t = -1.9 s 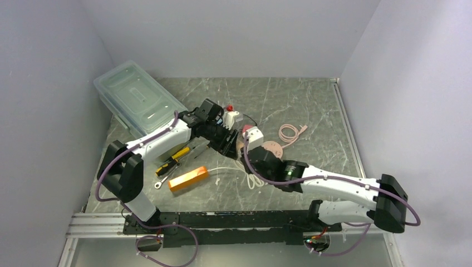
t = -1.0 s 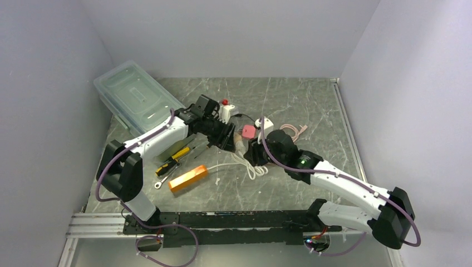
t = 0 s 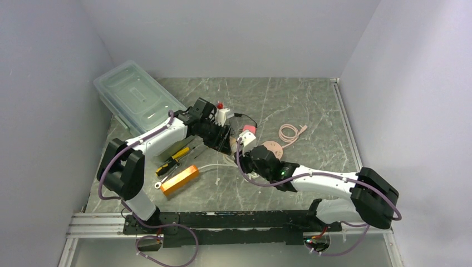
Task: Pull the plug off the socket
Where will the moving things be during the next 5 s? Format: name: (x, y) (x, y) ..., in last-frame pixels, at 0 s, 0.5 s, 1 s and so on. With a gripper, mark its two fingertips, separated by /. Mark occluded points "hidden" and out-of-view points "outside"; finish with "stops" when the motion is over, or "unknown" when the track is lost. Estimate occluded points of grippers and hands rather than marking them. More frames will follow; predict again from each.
robot's right gripper: (235, 160)/(242, 155) (241, 159)/(241, 159) (245, 160)/(246, 159) (238, 157)/(246, 151) (235, 159)/(241, 154) (235, 157)/(239, 155) (241, 153)/(244, 151) (241, 154)/(244, 152) (241, 157)/(244, 155) (243, 154)/(246, 152) (240, 157)/(243, 154)

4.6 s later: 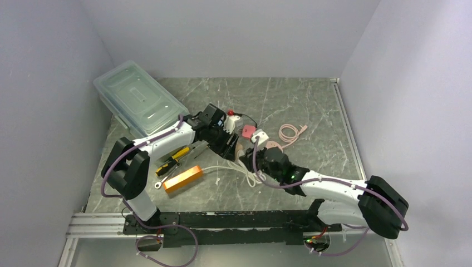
tan cube socket: (236, 150) (233, 147) (231, 144) (229, 141) (230, 140) (235, 143) (232, 141) (225, 138) (229, 139) (229, 142) (232, 143)
white plug: (240, 154) (238, 152) (235, 149) (233, 147) (235, 146) (240, 149) (237, 147) (232, 144) (234, 146) (235, 148) (238, 147)
bundled white cable: (247, 171) (243, 167) (239, 164) (236, 161) (237, 160) (244, 164) (243, 163) (238, 161) (239, 163) (239, 166) (243, 166)
robot's left gripper: (226, 153)/(234, 159) (227, 149)/(235, 154) (224, 151)/(232, 156) (219, 146)/(228, 151) (220, 146)/(229, 151) (224, 146)/(233, 152) (223, 147)/(231, 152) (217, 145)/(226, 149) (219, 145)/(228, 150) (221, 143)/(229, 148) (208, 130)/(220, 135)
robot's right gripper: (240, 158)/(243, 155) (242, 151)/(246, 149) (237, 156)/(243, 152) (234, 162)/(244, 154) (234, 154)/(235, 153) (239, 156)/(241, 155) (236, 154)/(238, 153) (230, 153)/(232, 151) (233, 154)/(236, 153) stops

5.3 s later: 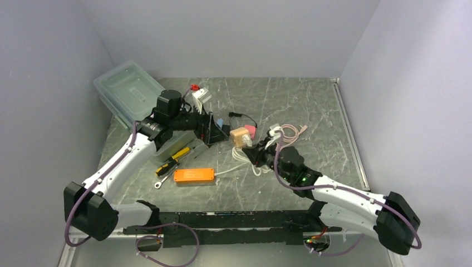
tan cube socket: (240, 137) (230, 136) (229, 148) (231, 141) (231, 137) (230, 137) (231, 138) (227, 136) (221, 132) (224, 138) (225, 141)
white plug: (247, 141) (242, 137) (240, 147) (243, 142) (240, 142) (238, 144) (238, 146) (234, 143) (227, 137) (229, 143) (230, 145)
bundled white cable: (250, 160) (247, 156) (248, 164) (251, 159) (250, 158) (249, 159) (249, 160) (244, 155) (238, 148) (240, 158) (240, 162)
orange power strip: (194, 175) (200, 174) (201, 177) (204, 175) (204, 175) (204, 176) (203, 176) (198, 176) (191, 177) (185, 179) (182, 180)
robot's left gripper: (220, 128)/(228, 137) (223, 136)/(228, 146) (225, 142)/(226, 155) (228, 148)/(231, 159) (228, 148)/(234, 153) (229, 149)/(234, 153) (229, 149)/(235, 152) (226, 149)/(233, 153) (214, 140)/(222, 143) (218, 149)/(226, 153) (218, 150)/(226, 154)
robot's right gripper: (243, 147)/(245, 146) (240, 146)/(240, 144) (239, 159)/(239, 157) (242, 149)/(243, 146) (236, 150)/(237, 148) (237, 149)/(239, 147) (238, 151)/(239, 149) (237, 155)/(239, 152) (234, 154)/(245, 144) (228, 149)/(237, 142) (227, 150)/(234, 144)

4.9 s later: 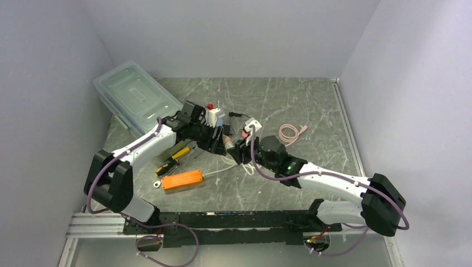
tan cube socket: (225, 141) (225, 141) (224, 142) (227, 139) (229, 138) (227, 144) (228, 141) (230, 140) (229, 145) (221, 143) (217, 133)
white plug: (230, 145) (230, 145) (229, 147) (231, 144) (234, 144) (231, 149) (232, 146) (235, 146) (234, 150) (236, 149) (258, 132)
bundled white cable: (240, 162) (240, 162) (240, 164) (239, 161) (240, 162) (240, 165) (241, 164) (242, 164) (241, 168) (244, 167) (261, 152)
orange power strip: (182, 180) (182, 180) (182, 180) (182, 180) (182, 180) (182, 180) (182, 180) (182, 180) (181, 180) (185, 179) (205, 173)
robot's left gripper: (218, 150)/(226, 154) (218, 150)/(226, 154) (217, 152)/(225, 156) (219, 150)/(227, 153) (221, 147)/(228, 150) (219, 154)/(226, 157) (220, 149)/(228, 152) (219, 154)/(227, 157) (220, 152)/(228, 156) (209, 146)/(218, 150) (208, 139)/(217, 143)
robot's right gripper: (228, 149)/(235, 144) (230, 146)/(231, 146) (229, 149)/(231, 147) (230, 148)/(232, 147) (234, 143)/(237, 142) (231, 152)/(233, 150) (233, 148)/(235, 146) (233, 151)/(236, 149) (233, 152)/(236, 151) (237, 149)/(240, 148) (245, 145)/(248, 144)

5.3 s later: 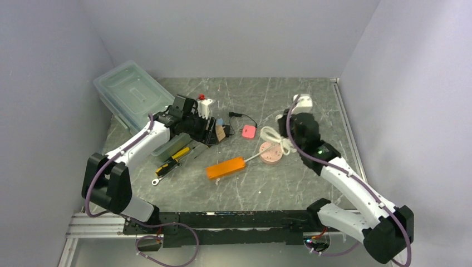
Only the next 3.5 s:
tan cube socket: (219, 133) (222, 138) (225, 145) (231, 142) stops
white plug: (280, 118) (298, 115) (293, 129) stops
bundled white cable: (277, 140) (292, 133) (287, 141) stops
orange power strip: (226, 167) (237, 155) (226, 156) stops
robot's left gripper: (210, 138)/(218, 142) (213, 143)/(222, 148) (212, 154)/(222, 159) (225, 141)/(234, 145) (225, 138)/(240, 146) (211, 109)/(230, 116) (148, 107)/(174, 105) (139, 131)/(165, 129)
robot's right gripper: (281, 120)/(283, 120) (296, 115)/(298, 116) (282, 120)/(300, 126) (285, 120)/(304, 126) (290, 118)/(309, 123) (291, 123)/(311, 127) (300, 119)/(323, 121) (298, 128)/(319, 129)

